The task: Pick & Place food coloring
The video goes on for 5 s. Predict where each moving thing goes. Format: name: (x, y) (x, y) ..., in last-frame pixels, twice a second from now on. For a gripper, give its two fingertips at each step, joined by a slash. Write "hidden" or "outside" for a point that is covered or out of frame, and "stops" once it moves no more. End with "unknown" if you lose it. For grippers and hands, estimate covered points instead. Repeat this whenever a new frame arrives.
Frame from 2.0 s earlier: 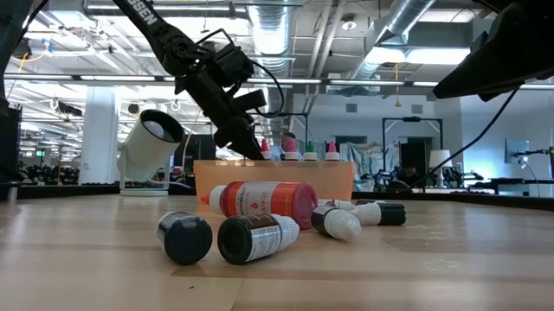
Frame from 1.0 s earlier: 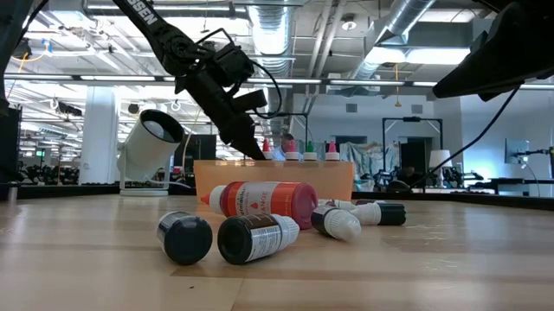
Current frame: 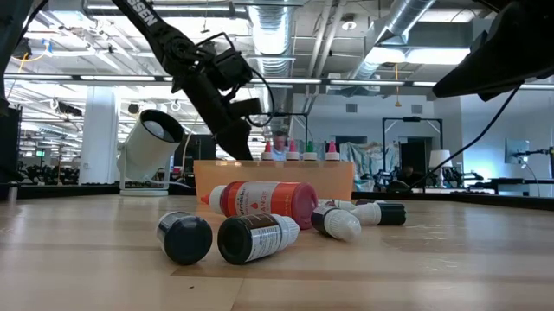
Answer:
orange plastic bin: (274, 185) (274, 185) (274, 185) (269, 185) (261, 184) stops
pink-tipped food coloring bottle: (293, 173) (293, 173) (293, 173) (287, 173) (278, 173) stops
green-tipped food coloring bottle: (310, 174) (310, 174) (310, 174) (305, 174) (295, 174) stops
pink-tipped food coloring bottle: (332, 174) (332, 174) (332, 174) (326, 174) (316, 174) stops
robot's left gripper: (252, 167)/(254, 169) (257, 183)/(258, 185) (263, 180)/(265, 181) (250, 187)/(252, 189) (235, 198)/(237, 199) (244, 194)/(245, 195) (244, 190)/(246, 192) (232, 149)/(234, 149) (184, 148)/(182, 149) (181, 167)/(178, 166) (185, 168)/(183, 167)
robot's right gripper: (435, 93)/(435, 93) (434, 91)/(434, 91) (429, 96)/(429, 96) (429, 96)/(429, 96) (429, 96)/(429, 96) (429, 96)/(429, 96) (429, 96)/(429, 96) (429, 96)/(429, 96) (429, 96)/(429, 96) (423, 96)/(423, 96) (422, 95)/(422, 95)

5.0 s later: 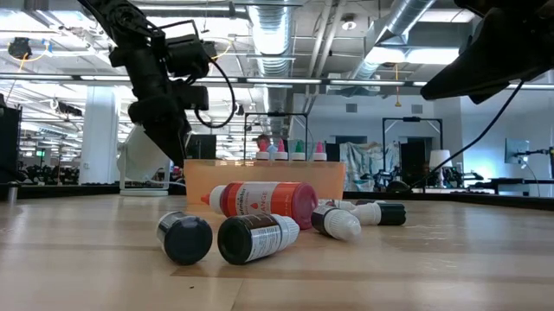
robot's left gripper: (186, 168)/(183, 167) (190, 166)/(188, 165) (191, 165)/(188, 164) (192, 165)/(188, 164) (192, 164)/(189, 163) (174, 162)/(173, 163) (182, 114)/(172, 109) (220, 136)/(200, 135) (238, 178)/(217, 182) (231, 205)/(208, 211) (229, 207)/(206, 212)
robot's right gripper: (422, 95)/(422, 95) (423, 95)/(423, 95) (423, 95)/(423, 95) (423, 95)/(423, 95) (423, 95)/(423, 95) (423, 96)/(423, 96) (419, 98)/(419, 99) (418, 99)/(418, 99) (419, 100)/(419, 101) (417, 139)/(417, 139) (407, 183)/(407, 183)

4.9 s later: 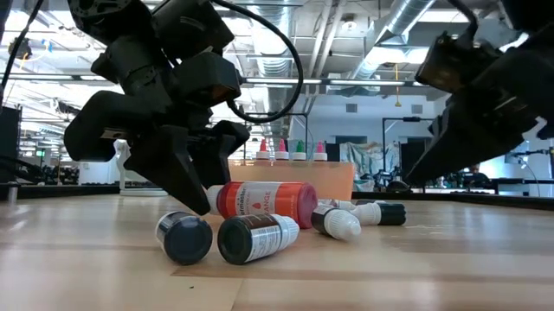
large orange food coloring bottle: (261, 204) (261, 204) (233, 194) (183, 176) (178, 195) (166, 195) (166, 195) (173, 195) stops
robot's left gripper: (229, 207)/(206, 213) (225, 208)/(209, 211) (185, 217)/(168, 218) (159, 157)/(144, 158) (133, 129)/(119, 133) (157, 150)/(144, 152) (151, 177)/(133, 181) (158, 189)/(137, 195) (159, 194)/(137, 198) (155, 195)/(133, 198) (144, 207)/(122, 211)

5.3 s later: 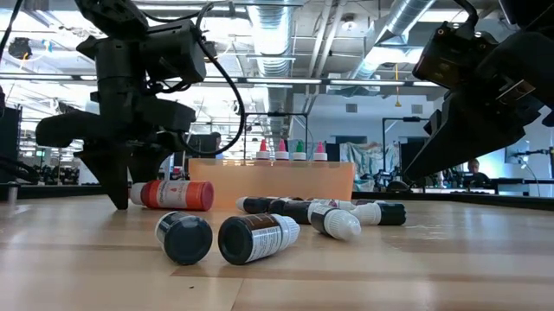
large orange food coloring bottle: (171, 194) (171, 194) (151, 191) (137, 179) (119, 157) (84, 151) (48, 165) (37, 159) (31, 147) (26, 136) hidden
robot's left gripper: (146, 207)/(124, 211) (149, 202)/(129, 205) (145, 202)/(133, 204) (96, 189)/(82, 192) (99, 157)/(82, 158) (35, 129)/(14, 129) (23, 137)/(0, 137) (27, 142)/(3, 142) (32, 136)/(8, 134) outside outside
robot's right gripper: (407, 178)/(407, 178) (406, 177)/(406, 177) (405, 176)/(405, 176) (401, 177)/(401, 177) (399, 175)/(399, 175) (395, 170)/(395, 170) stops

